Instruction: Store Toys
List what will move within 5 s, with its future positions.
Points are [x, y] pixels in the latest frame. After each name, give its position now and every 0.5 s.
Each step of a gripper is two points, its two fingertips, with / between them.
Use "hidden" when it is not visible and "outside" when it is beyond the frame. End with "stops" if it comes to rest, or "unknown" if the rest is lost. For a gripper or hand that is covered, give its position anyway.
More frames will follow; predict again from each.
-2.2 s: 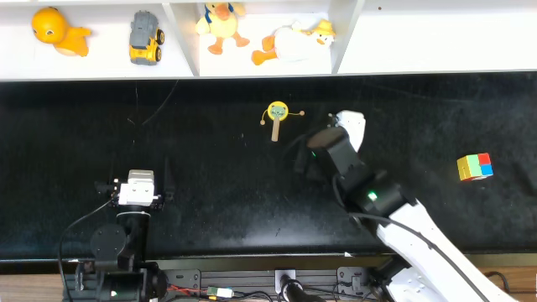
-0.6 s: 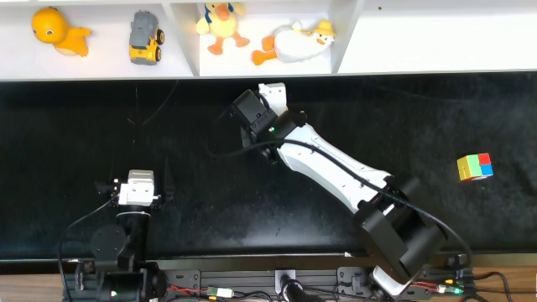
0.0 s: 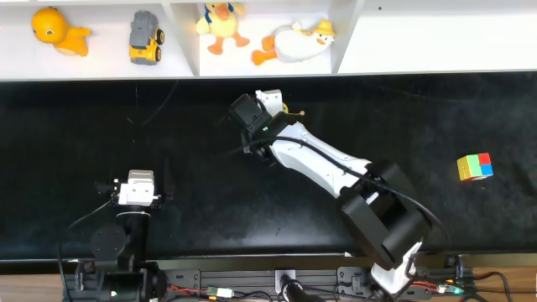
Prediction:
yellow rattle drum: [278, 117] [278, 117] hidden hidden hidden [411, 118] [407, 90] [392, 50] [383, 45] [384, 39] [385, 36]
robot's right gripper: [259, 137]/[295, 131] [264, 134]/[281, 132] [269, 131]/[273, 131] [279, 135]/[284, 135] [328, 150]/[333, 150] [396, 145]/[401, 146] [401, 110]/[407, 111] [390, 72]/[395, 72] [385, 66]/[390, 65] [390, 55]/[395, 55] [391, 53]/[396, 52]

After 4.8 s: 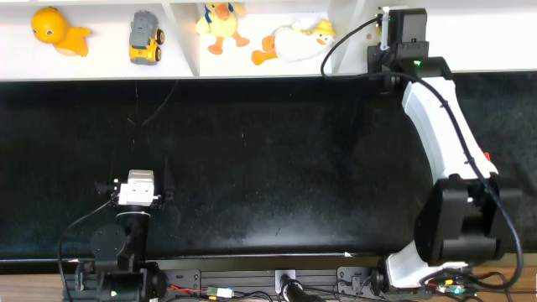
robot's right gripper: [389, 54]/[394, 54] [389, 51]/[393, 51] [384, 53]/[389, 52] [374, 54]/[399, 50] [369, 71]/[411, 65] [381, 116]/[428, 110] [392, 150]/[444, 145] [393, 145]/[445, 140] [421, 156]/[474, 155] [461, 195]/[510, 202] [496, 190]/outside

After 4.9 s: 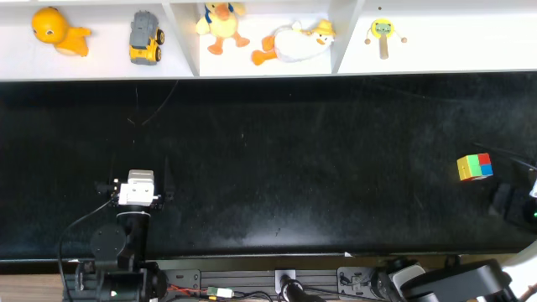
multicolored puzzle cube: [475, 167] [475, 167] [475, 167] [475, 167] [475, 167] [475, 167] [474, 167] [472, 161] [475, 145] [491, 101] [481, 67]
robot's right gripper: [493, 193]/outside [462, 176]/[503, 168] [457, 176]/[496, 170] [459, 178]/[499, 172] [457, 179]/[498, 173] [456, 174]/[496, 168] [455, 175]/[491, 170] [464, 172]/[484, 170] [463, 151]/[485, 148] [489, 103]/[514, 101] [466, 68]/[489, 65]

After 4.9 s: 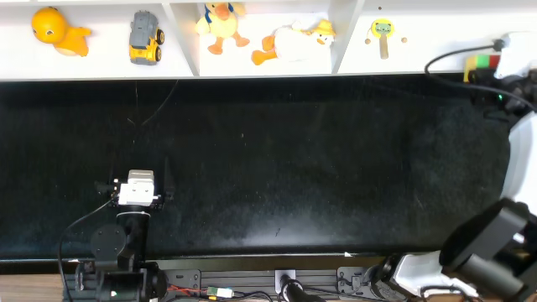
multicolored puzzle cube: [483, 70] [469, 54] [465, 48] stops
robot's right gripper: [472, 74]/[495, 71] [458, 54]/[480, 51] [454, 50]/[483, 47] [448, 49]/[492, 44] [436, 76]/[480, 72] [412, 97]/[457, 94] [382, 114]/[424, 120] [380, 130]/[424, 137] [376, 162]/[418, 167] [385, 150]/[430, 157] [390, 147]/[437, 154]

